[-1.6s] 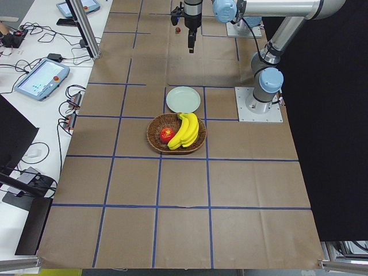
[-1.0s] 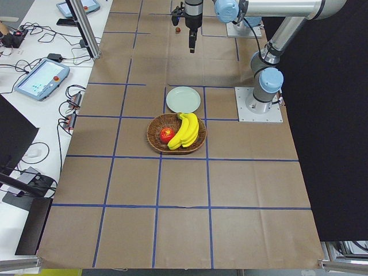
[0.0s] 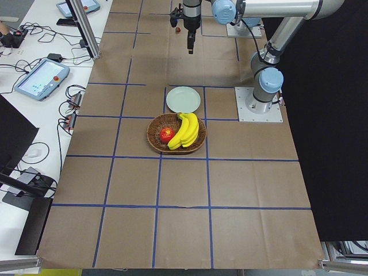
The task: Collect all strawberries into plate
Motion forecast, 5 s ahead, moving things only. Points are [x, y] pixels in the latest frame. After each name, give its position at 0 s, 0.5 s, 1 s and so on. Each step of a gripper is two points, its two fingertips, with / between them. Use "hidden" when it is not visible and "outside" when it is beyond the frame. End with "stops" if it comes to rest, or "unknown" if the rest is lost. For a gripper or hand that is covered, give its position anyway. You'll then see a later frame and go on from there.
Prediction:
red strawberry: [178, 30] [178, 30] [178, 30] [178, 30] [177, 30] [177, 29] [176, 38] [175, 47] [173, 57] stops
robot's left gripper: [191, 54]/[193, 43] [191, 54]/[193, 43] [191, 54]/[193, 43] [191, 54]/[193, 43] [191, 54]/[193, 43] [191, 54]/[192, 43] [191, 54]/[192, 43] [191, 54]/[192, 43] [191, 54]/[193, 43] [192, 57]/[193, 46] [188, 62]/[189, 51]
robot's right gripper: outside [178, 9]/[178, 1] [179, 24]/[179, 16] [177, 31]/[177, 24] [177, 33]/[177, 27] [176, 32]/[176, 30] [172, 32]/[172, 29] [169, 49]/[169, 46] [172, 61]/[173, 58] [172, 60]/[172, 54] [172, 39]/[172, 30]

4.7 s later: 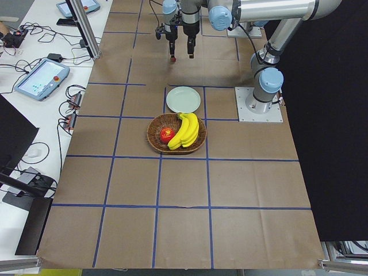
red strawberry: [173, 59] [173, 59] [173, 59] [173, 59] [173, 59] [173, 59] [173, 59] [175, 65] [180, 77] [183, 89] [185, 101]
red strawberry: hidden hidden hidden hidden hidden hidden hidden hidden hidden [185, 19] [178, 30]
robot's left gripper: [191, 59]/[193, 48] [186, 62]/[187, 51] [175, 60]/[177, 50] [171, 57]/[174, 47] [170, 63]/[172, 53] [171, 63]/[173, 54] [172, 63]/[173, 56] [171, 60]/[172, 57] [176, 72]/[176, 68] [185, 95]/[186, 91] [186, 105]/[187, 102]
robot's right gripper: [172, 55]/[172, 48] [175, 29]/[174, 21] [186, 17]/[185, 10] [192, 21]/[190, 15] [192, 26]/[191, 20] [195, 28]/[194, 22] [197, 29]/[195, 22] [196, 28]/[195, 25] [190, 21]/[190, 19] [183, 17]/[183, 14] [174, 27]/[174, 24]

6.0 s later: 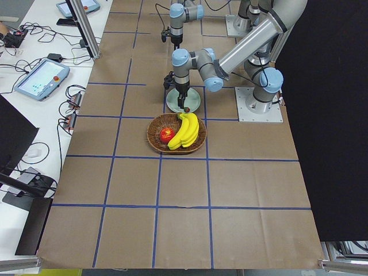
red strawberry: hidden hidden hidden [174, 62] [174, 62] [174, 62] [174, 62] [176, 70] [178, 82] [181, 93] [182, 99]
red strawberry: hidden hidden [190, 18] hidden hidden hidden [190, 18] [189, 15] [186, 10] [184, 6] hidden
robot's left gripper: [183, 108]/[186, 97] [179, 104]/[182, 93] [176, 93]/[179, 82] [175, 72]/[176, 61] [175, 63]/[176, 52] [175, 63]/[175, 54] [174, 64]/[175, 56] [173, 62]/[174, 58] [174, 75]/[175, 72] [181, 96]/[182, 93] [182, 103]/[185, 95]
robot's right gripper: [175, 61]/[176, 58] [173, 61]/[173, 55] [174, 46]/[174, 38] [176, 23]/[176, 15] [182, 11]/[181, 4] [188, 18]/[186, 11] [189, 22]/[187, 15] [190, 22]/[189, 17] [190, 20]/[189, 18] [186, 11]/[186, 8] [180, 14]/[180, 11]

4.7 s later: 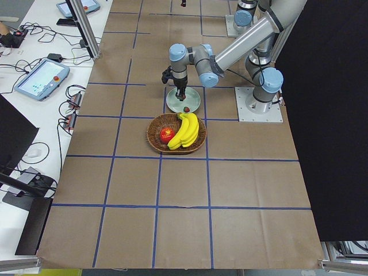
red strawberry: [183, 5] hidden hidden hidden hidden hidden [175, 59] [175, 59] [175, 59] [174, 58] [175, 62]
robot's left gripper: [182, 100]/[183, 96] [181, 103]/[185, 93] [180, 99]/[183, 88] [180, 93]/[182, 82] [178, 90]/[180, 79] [176, 77]/[177, 66] [175, 63]/[175, 51] [173, 62]/[174, 52] [174, 62]/[174, 55] [174, 59]/[174, 56] [172, 67]/[173, 64]
robot's right gripper: [183, 8]/[183, 6] [178, 21]/[179, 18] [176, 47]/[177, 44] [176, 59]/[177, 57] [172, 55]/[174, 48] [173, 25]/[174, 18] [180, 1]/outside outside stops

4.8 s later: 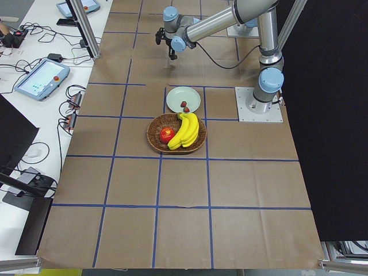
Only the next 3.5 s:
red strawberry: [174, 57] [177, 71] [181, 84] [183, 92] stops
robot's left gripper: [172, 62]/[172, 59] [178, 81]/[179, 78] [185, 93]/[186, 90] [183, 94]/[185, 86] [179, 78]/[180, 68] [179, 47]/[181, 37] [180, 43]/[183, 32] [182, 48]/[185, 37]

